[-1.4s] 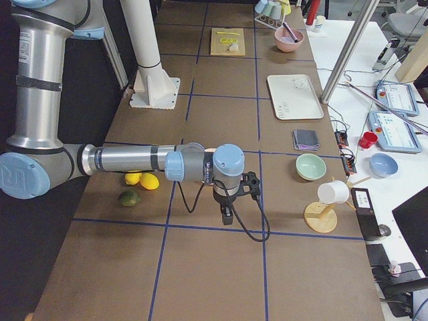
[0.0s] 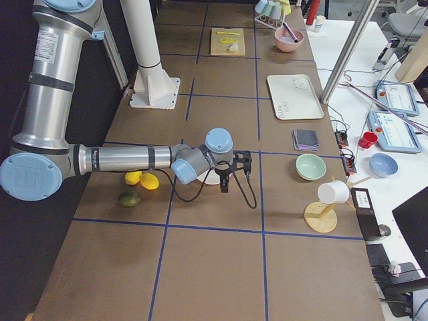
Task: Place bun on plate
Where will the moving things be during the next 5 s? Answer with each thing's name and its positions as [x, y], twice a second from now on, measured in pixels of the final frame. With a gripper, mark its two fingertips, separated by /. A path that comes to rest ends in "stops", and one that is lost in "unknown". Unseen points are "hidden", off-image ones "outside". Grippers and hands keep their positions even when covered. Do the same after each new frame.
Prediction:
round cream plate: [213, 167] [213, 167] [213, 167] [213, 167] [214, 159] [217, 138] [220, 117] [223, 93] [224, 89] [224, 92] [224, 92]
robot's right gripper: [226, 169]/[226, 189] [218, 166]/[218, 184] [213, 172]/[213, 190] [211, 177]/[211, 192] [211, 183]/[211, 185] [212, 170]/[212, 171] [220, 135]/[220, 136] [224, 103]/[224, 103] [224, 99]/[224, 100] [222, 102]/[222, 103] [230, 99]/[228, 107]

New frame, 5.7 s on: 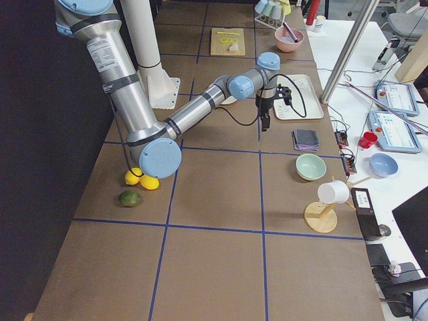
small white bun: [233, 47] [233, 47] [233, 47] [233, 47] [233, 47] [233, 47] [235, 48] [237, 49] [240, 51] [238, 60] [232, 75]
robot's left gripper: outside outside outside [243, 12]/[242, 17] [237, 33]/[237, 39] [233, 42]/[232, 49] [232, 46]/[231, 52] [232, 49]/[232, 51] [237, 50]/[237, 51] [233, 66]/[233, 68] [224, 89]/[224, 91]
robot's right gripper: [261, 117]/[264, 131] [254, 165]/[262, 184] [227, 196]/[231, 219] [225, 196]/[229, 219] stops

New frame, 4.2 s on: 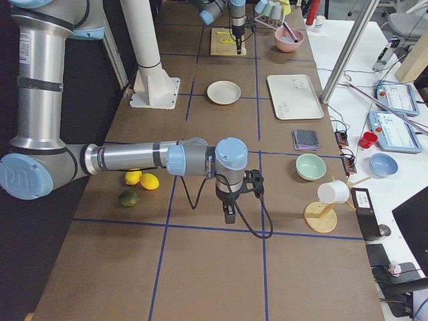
small white bun: [241, 51] [235, 66] [229, 81] [225, 92] stops
robot's left gripper: [239, 53]/[239, 55] [228, 77]/[228, 79] [223, 93]/[223, 95] [222, 89]/[223, 97] [227, 67]/[226, 76] [239, 34]/[236, 41] [246, 3]/[242, 9] outside stops

